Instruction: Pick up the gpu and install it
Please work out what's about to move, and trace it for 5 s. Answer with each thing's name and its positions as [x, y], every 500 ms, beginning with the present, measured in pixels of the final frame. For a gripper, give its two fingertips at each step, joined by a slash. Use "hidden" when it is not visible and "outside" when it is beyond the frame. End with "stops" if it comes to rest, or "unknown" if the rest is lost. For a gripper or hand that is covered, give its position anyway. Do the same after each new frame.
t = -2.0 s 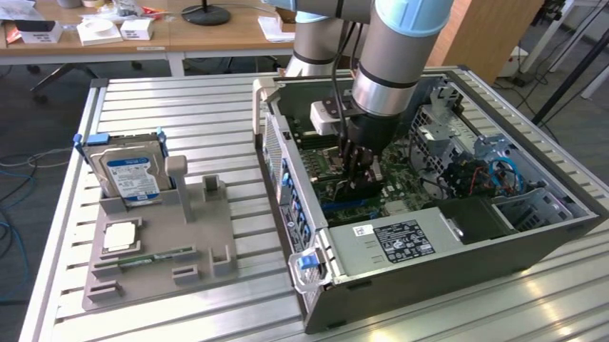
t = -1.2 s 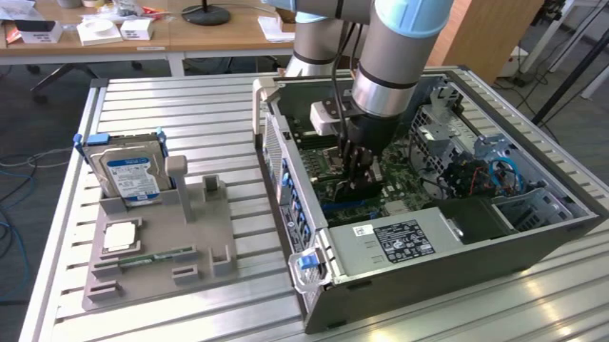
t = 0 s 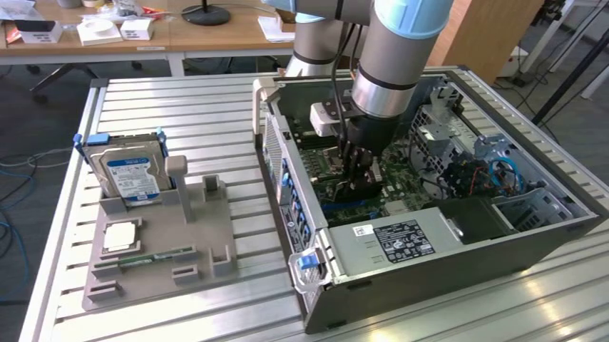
gripper: [346, 186]/[349, 193] [346, 186]/[349, 193] [345, 186]/[349, 193] [344, 183]/[351, 196] [344, 183]/[351, 196] [344, 182]/[351, 196] [345, 179]/[352, 192] [347, 172]/[354, 185] [350, 163]/[357, 177] [353, 154]/[360, 167] [355, 145]/[363, 158]

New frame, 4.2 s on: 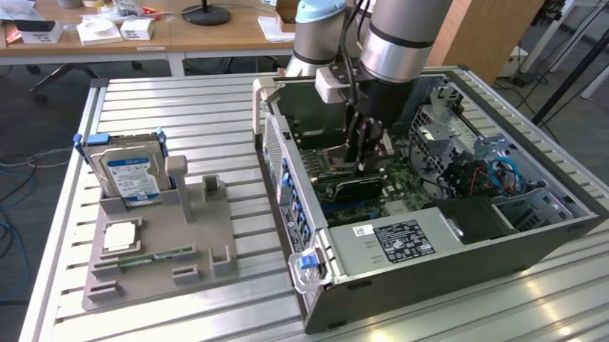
gripper: [351, 160]/[358, 173] [354, 150]/[361, 164] [356, 141]/[364, 155] [357, 137]/[365, 151] [357, 137]/[366, 151] [357, 137]/[365, 151] [359, 140]/[364, 149] [361, 144]/[361, 144] stops

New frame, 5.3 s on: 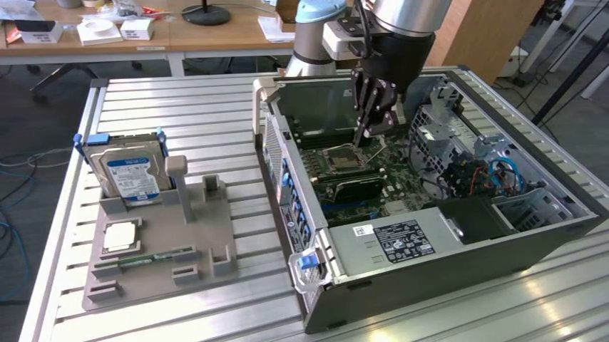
gripper: [361, 145]/[361, 145] [360, 147]/[360, 147] [360, 148]/[360, 148] [359, 152]/[359, 152] [358, 154]/[358, 154] [363, 153]/[363, 153] [364, 155]/[364, 155] [364, 155]/[364, 155] [363, 156]/[363, 157] stops

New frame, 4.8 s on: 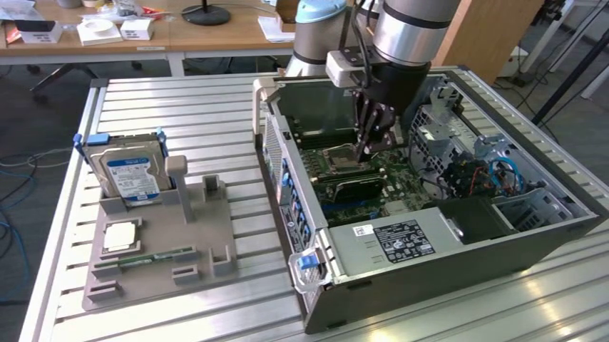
gripper: [362, 160]/[362, 160] [362, 160]/[362, 160] [361, 162]/[361, 162] [361, 163]/[361, 163] [360, 165]/[360, 165] [360, 166]/[360, 166] [360, 167]/[360, 167] [359, 169]/[359, 169] [358, 171]/[358, 171] stops

